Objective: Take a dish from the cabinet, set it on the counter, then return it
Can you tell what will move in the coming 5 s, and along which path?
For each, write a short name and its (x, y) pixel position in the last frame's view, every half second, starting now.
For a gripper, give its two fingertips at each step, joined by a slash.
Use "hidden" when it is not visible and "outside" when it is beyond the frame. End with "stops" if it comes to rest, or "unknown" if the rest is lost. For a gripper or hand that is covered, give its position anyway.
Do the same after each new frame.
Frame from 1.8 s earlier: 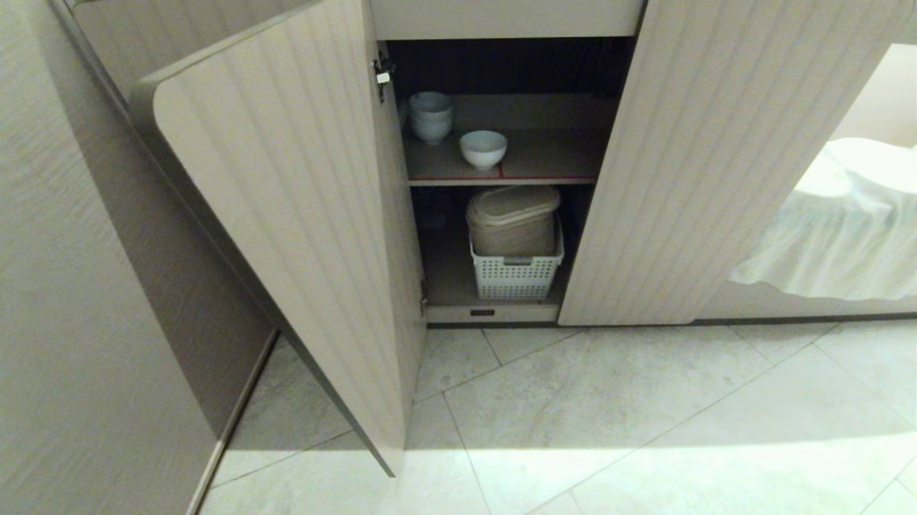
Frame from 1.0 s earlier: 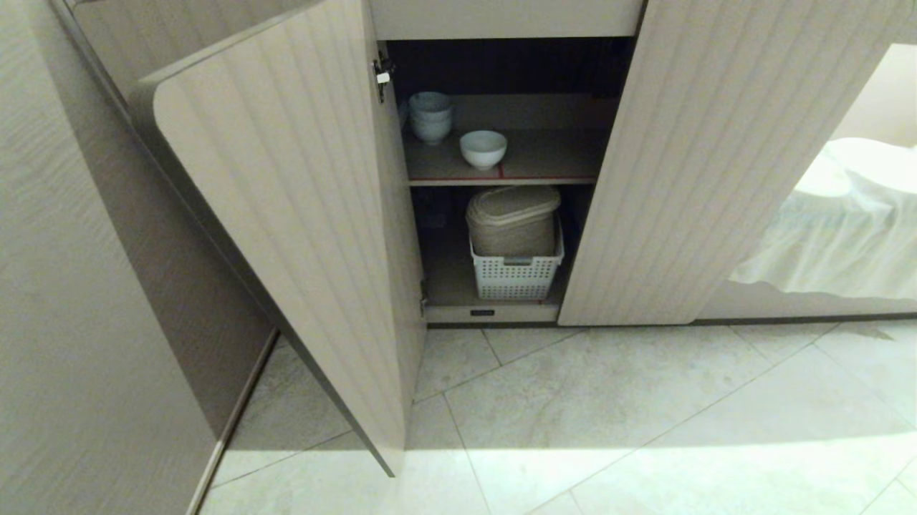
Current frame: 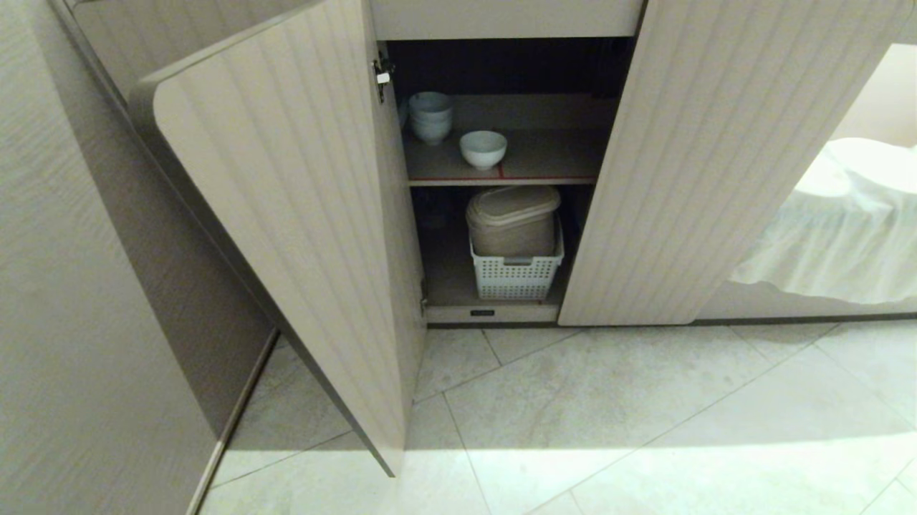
white bowl: (483, 149) (483, 149) (483, 149) (483, 149) (460, 149) (422, 149) (380, 149) (363, 149) (347, 149) stops

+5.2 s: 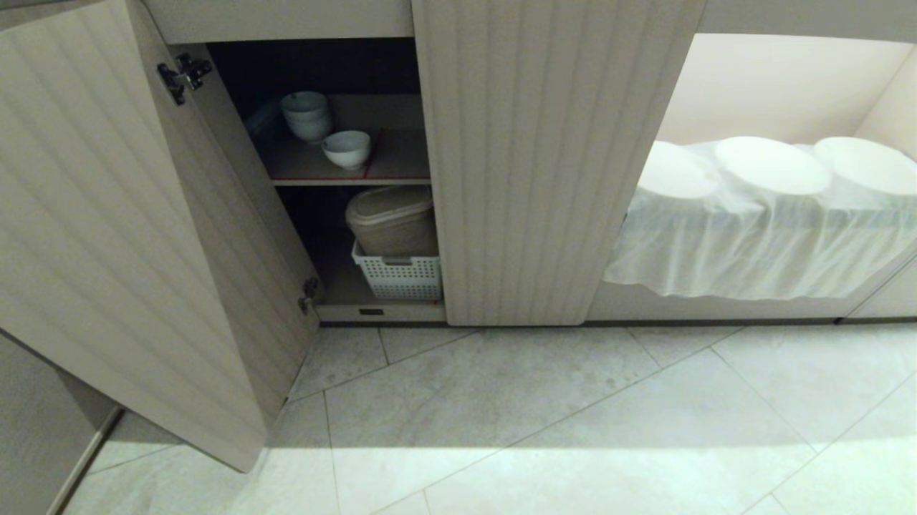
white bowl: (347, 149) (347, 149) (347, 149) (347, 149) (347, 149) (347, 149) (345, 153) (335, 173) (322, 199) (307, 230) (291, 255)

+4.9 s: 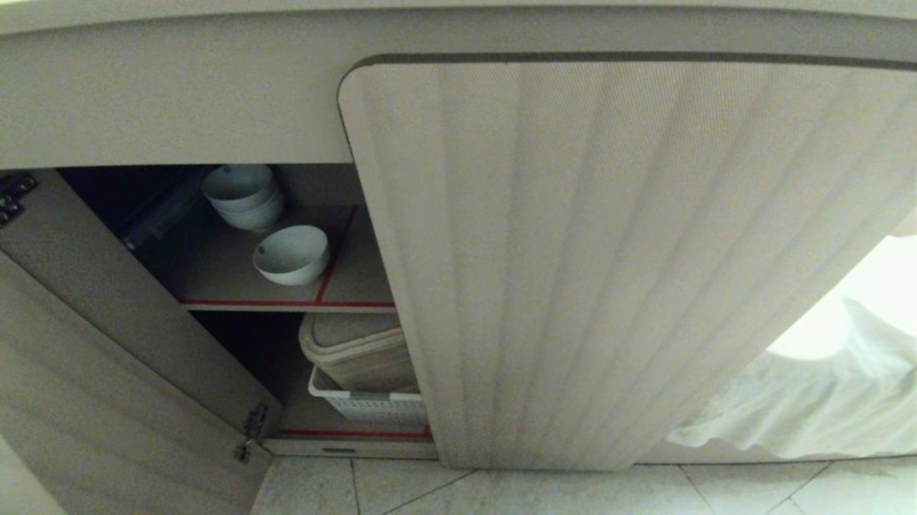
robot's left gripper: outside outside outside outside outside (81, 478)/(84, 478) (128, 449)/(131, 448) (183, 419)/(186, 418) (240, 347)/(241, 346) (256, 348)/(257, 347) (252, 357)/(253, 355)

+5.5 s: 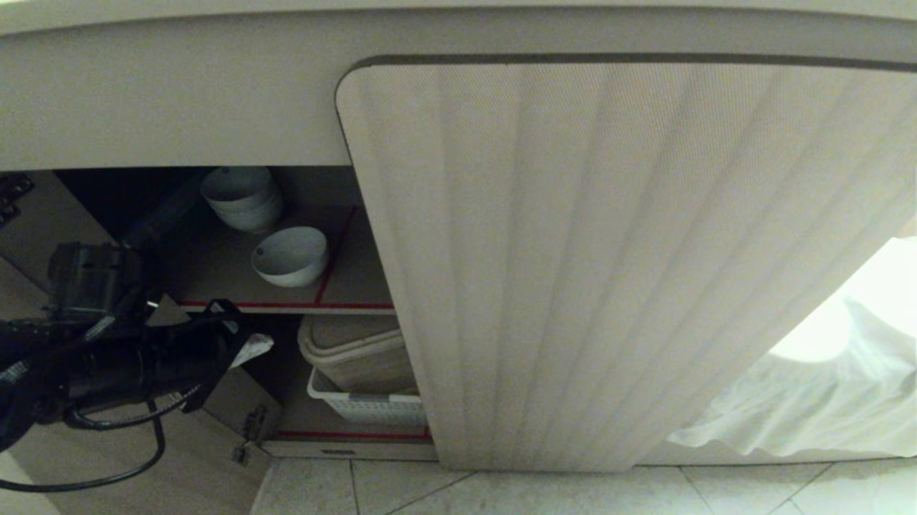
robot's left gripper: (259, 340)/(260, 338) (265, 323)/(266, 321) (258, 323)/(272, 302) (249, 332)/(279, 286) (253, 328)/(288, 274) (255, 315)/(289, 261) (256, 309)/(291, 254) (262, 298)/(296, 244) (247, 310)/(282, 256) stops

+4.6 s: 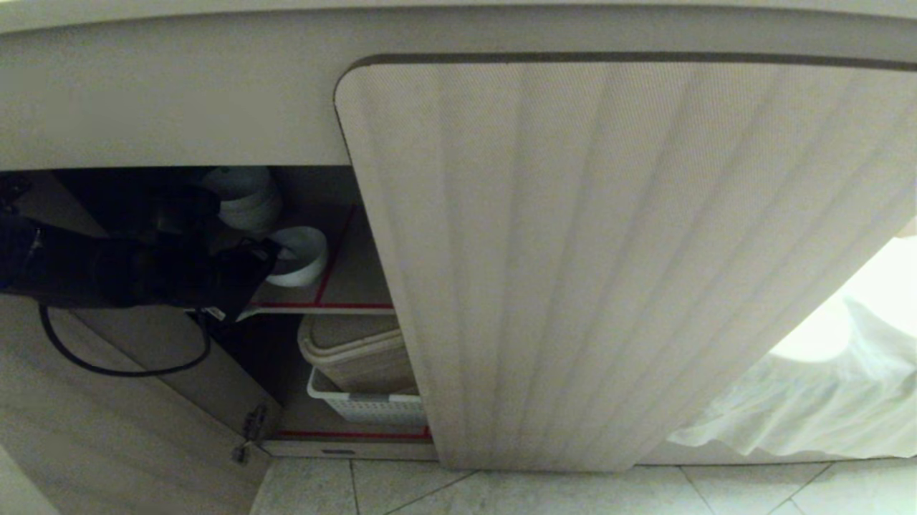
robot's left gripper: (250, 305)/(284, 253) (251, 307)/(287, 255) (252, 304)/(288, 253) (252, 300)/(289, 249) (253, 298)/(289, 247) (254, 300)/(290, 250) (261, 287)/(285, 254) (273, 267)/(275, 264) (273, 266)/(274, 264) (269, 272)/(271, 270) (262, 291)/(264, 288)

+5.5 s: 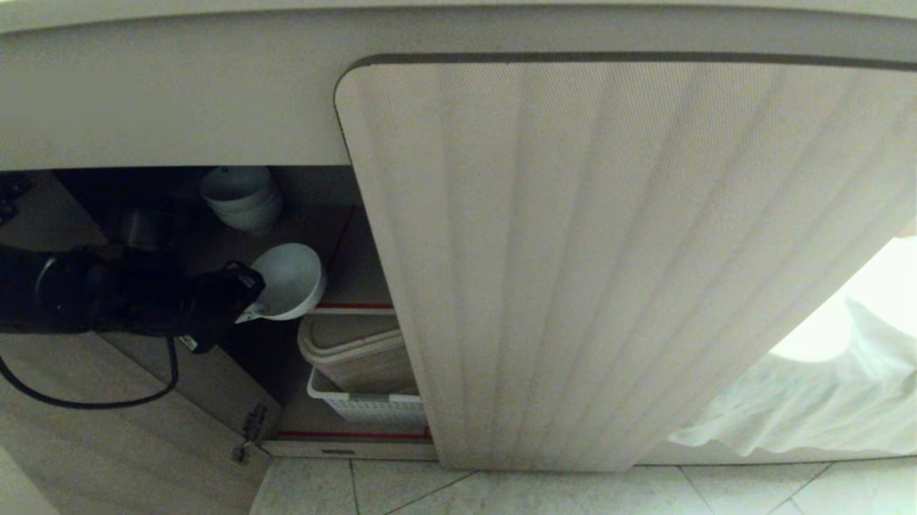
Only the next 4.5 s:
white bowl: (285, 282) (278, 297) (279, 330) (266, 390) (254, 461) (243, 514) (232, 514) stops
robot's left gripper: (253, 307)/(256, 304) (246, 322)/(248, 319) (242, 355)/(245, 351) (226, 395)/(230, 392) (211, 471)/(216, 468) outside outside stops

